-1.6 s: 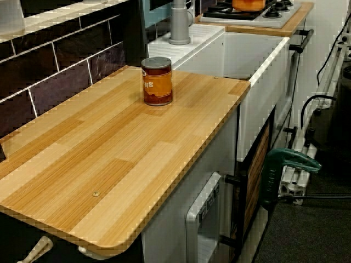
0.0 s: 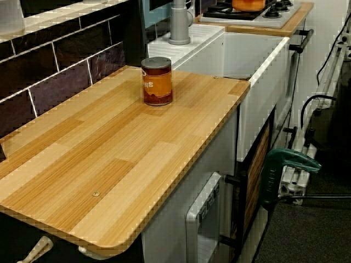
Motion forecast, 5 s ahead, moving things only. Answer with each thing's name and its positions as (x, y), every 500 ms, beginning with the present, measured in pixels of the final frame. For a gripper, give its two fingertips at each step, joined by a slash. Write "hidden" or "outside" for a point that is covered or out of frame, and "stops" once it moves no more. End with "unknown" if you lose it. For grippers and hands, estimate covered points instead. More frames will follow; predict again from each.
orange can of beans: (157, 81) (157, 81) (157, 81) (157, 81) (157, 81) (157, 81) (156, 82) (153, 83) (150, 85) stops
black robot gripper: outside outside (183, 7)/(216, 15) (174, 23)/(206, 31) (160, 50)/(190, 57) (153, 54)/(184, 61) (146, 57)/(178, 63) (141, 59)/(173, 64) (135, 61)/(169, 65) (145, 56)/(178, 61) (155, 51)/(187, 57)

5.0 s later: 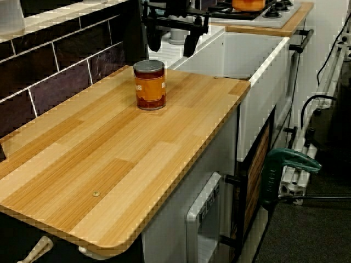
orange can of beans: (150, 85) (150, 85) (150, 85) (150, 85) (146, 88) (135, 97) (121, 108) (106, 119) (103, 122) stops
black robot gripper: (155, 51)/(187, 57) (153, 54)/(185, 59) (150, 60)/(182, 65) (144, 71)/(176, 75) (135, 83)/(169, 87) (123, 98)/(158, 102) (108, 110)/(145, 114) (93, 122)/(131, 126) (94, 115)/(132, 116) (96, 106)/(135, 102) (82, 102)/(123, 97)

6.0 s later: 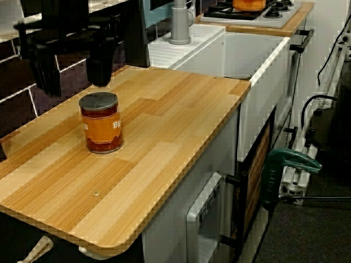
orange can of beans: (101, 123) (101, 123) (104, 121) (111, 118) (118, 114) (121, 112) (125, 109) (128, 107) (133, 105) (139, 102) (145, 99)
black robot gripper: (54, 96)/(100, 86) (36, 132)/(83, 119) (32, 153)/(78, 138) (49, 152)/(90, 137) (66, 152)/(103, 136) (65, 145)/(103, 130) (64, 139)/(103, 125) (62, 133)/(103, 119) (71, 128)/(109, 115) (83, 124)/(118, 112) (90, 120)/(125, 108)

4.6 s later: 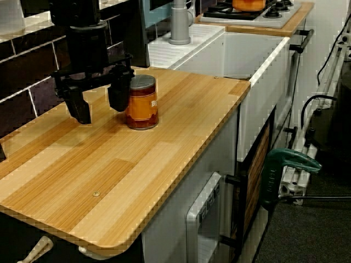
orange can of beans: (140, 102) (146, 98) (152, 95) (155, 93) (155, 93) (155, 93) (155, 90) (158, 86) (162, 82) (166, 78) (171, 73)
black robot gripper: (86, 123)/(120, 111) (91, 120)/(126, 107) (96, 116)/(132, 103) (102, 113)/(139, 103) (109, 109)/(147, 106) (117, 104)/(155, 105) (126, 93)/(163, 93) (135, 89)/(172, 88) (142, 84)/(179, 83) (147, 79)/(183, 77) (152, 74)/(187, 71)

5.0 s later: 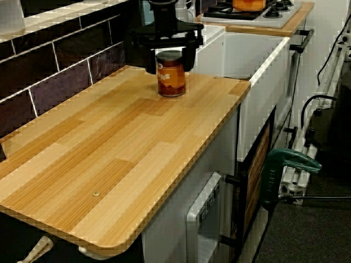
orange can of beans: (171, 73) (170, 73) (169, 73) (169, 73) (169, 73) (169, 74) (170, 79) (169, 85) (159, 94) (146, 103) (126, 109)
black robot gripper: (152, 74)/(187, 71) (152, 63)/(187, 60) (152, 52)/(188, 49) (155, 48)/(190, 46) (160, 50)/(193, 49) (162, 53)/(195, 54) (156, 66)/(190, 66) (152, 76)/(188, 75) (143, 80)/(180, 82) (131, 83)/(167, 87) (109, 88)/(147, 90)

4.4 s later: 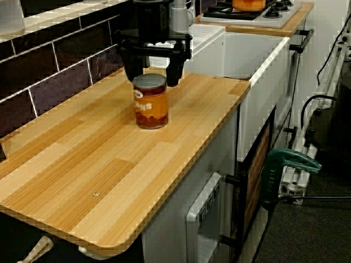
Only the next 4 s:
orange can of beans: (150, 101) (130, 108) (121, 112) (126, 114) (126, 114) (126, 114) (126, 114) (134, 107) (140, 103)
black robot gripper: (135, 82)/(172, 87) (114, 87)/(151, 90) (105, 90)/(143, 90) (100, 85)/(143, 82) (85, 76)/(133, 70) (69, 113)/(114, 103) (53, 150)/(94, 137) (75, 137)/(110, 124) (88, 130)/(120, 117)

